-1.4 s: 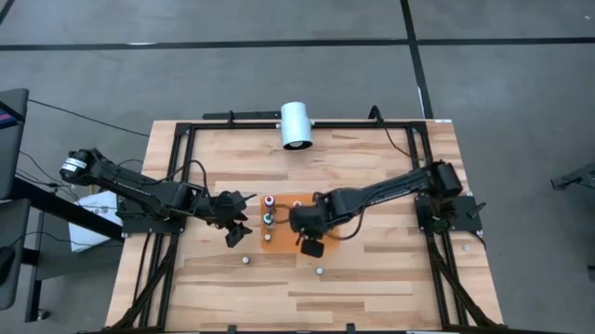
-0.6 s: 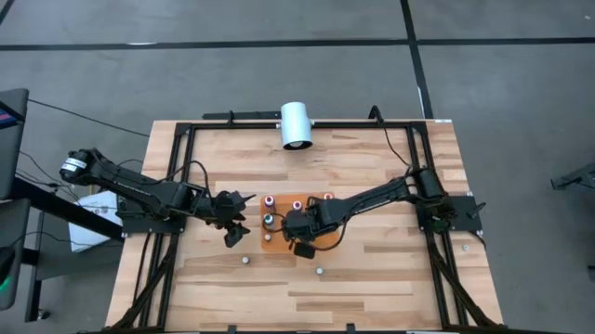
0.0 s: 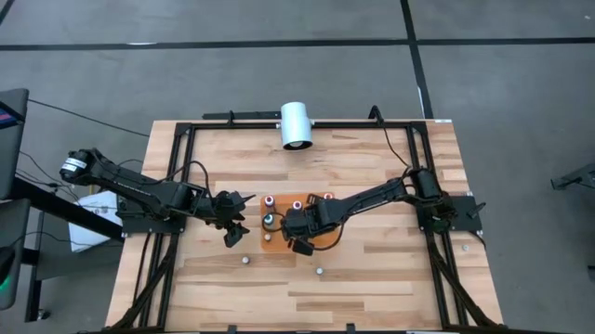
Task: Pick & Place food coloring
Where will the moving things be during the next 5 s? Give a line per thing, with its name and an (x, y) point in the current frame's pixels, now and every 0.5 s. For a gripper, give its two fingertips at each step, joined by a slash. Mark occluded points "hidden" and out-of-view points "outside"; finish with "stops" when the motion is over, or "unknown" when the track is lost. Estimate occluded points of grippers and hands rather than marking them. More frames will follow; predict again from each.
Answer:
robot's left gripper: (246, 220)/(250, 231) (246, 220)/(250, 231) (246, 220)/(250, 231) (245, 222)/(249, 233) (245, 225)/(247, 238) (235, 223)/(233, 236) (226, 223)/(224, 237) (223, 227)/(220, 242) stops
robot's right gripper: (302, 225)/(302, 223) (301, 229)/(303, 221) (303, 232)/(305, 221) (314, 247)/(314, 236) (321, 281)/(321, 270) (317, 282)/(317, 272) (319, 275)/(321, 266) (318, 271)/(320, 262) stops

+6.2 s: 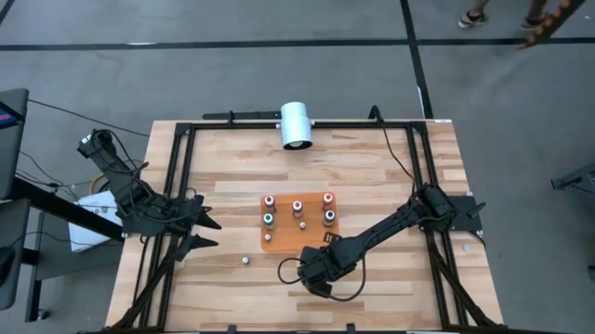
robot's right gripper: (319, 269)/(320, 263) (318, 268)/(320, 264) (318, 268)/(319, 264) (309, 271)/(310, 267) (301, 269)/(303, 265) (301, 268)/(302, 264) (304, 244)/(305, 240) (316, 232)/(318, 229) (320, 238)/(322, 234) (318, 236)/(320, 233) (316, 237)/(317, 234)

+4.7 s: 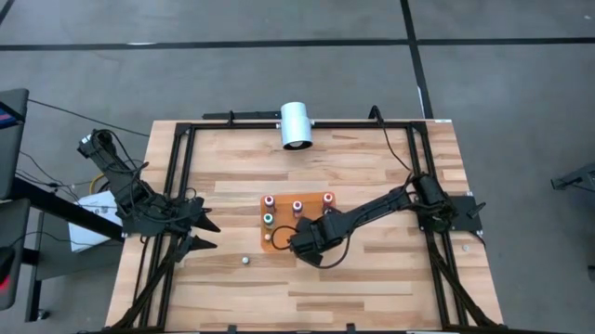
robot's right gripper: (316, 236)/(318, 233) (316, 238)/(317, 234) (316, 240)/(319, 233) (317, 241)/(321, 231) (318, 242)/(322, 233) (313, 244)/(317, 234) (311, 246)/(314, 236) (310, 250)/(314, 241) (312, 246)/(313, 241) (315, 231)/(316, 226) (321, 231)/(322, 227)

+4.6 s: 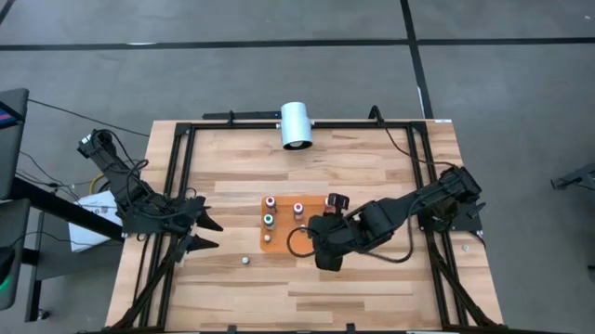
robot's left gripper: (223, 231)/(219, 245) (224, 231)/(219, 245) (227, 228)/(221, 242) (229, 227)/(223, 240) (235, 241)/(229, 253) (235, 262)/(237, 272) (237, 262)/(245, 269) (238, 259)/(247, 265) (230, 255)/(241, 260) (227, 250)/(239, 254) (230, 250)/(241, 255)
robot's right gripper: (315, 231)/(316, 226) (324, 230)/(325, 225) (337, 222)/(338, 217) (347, 208)/(347, 204) (354, 201)/(354, 197) stops

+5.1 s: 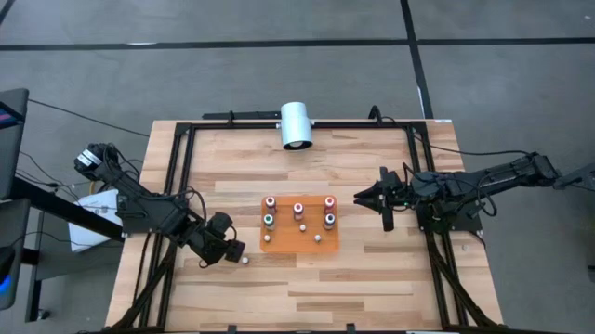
robot's left gripper: (230, 250)/(241, 254) (235, 252)/(247, 254) (235, 260)/(248, 266) (237, 259)/(249, 265) (238, 258)/(251, 263) (238, 259)/(251, 264) (239, 260)/(249, 264) (242, 259)/(247, 262) (243, 260)/(246, 261) (243, 259)/(246, 261) (239, 255)/(242, 256)

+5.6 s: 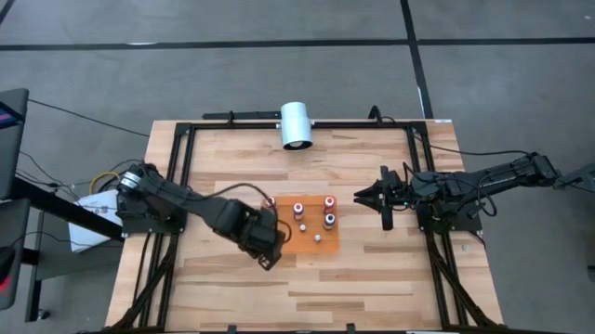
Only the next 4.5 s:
robot's left gripper: (255, 247)/(258, 249) (276, 232)/(278, 234) (283, 234)/(285, 236) (285, 231)/(287, 233) (284, 226)/(285, 229) (283, 228)/(284, 231) (282, 231)/(284, 234) (282, 230)/(285, 235) (285, 223)/(288, 228) (286, 196)/(290, 202)

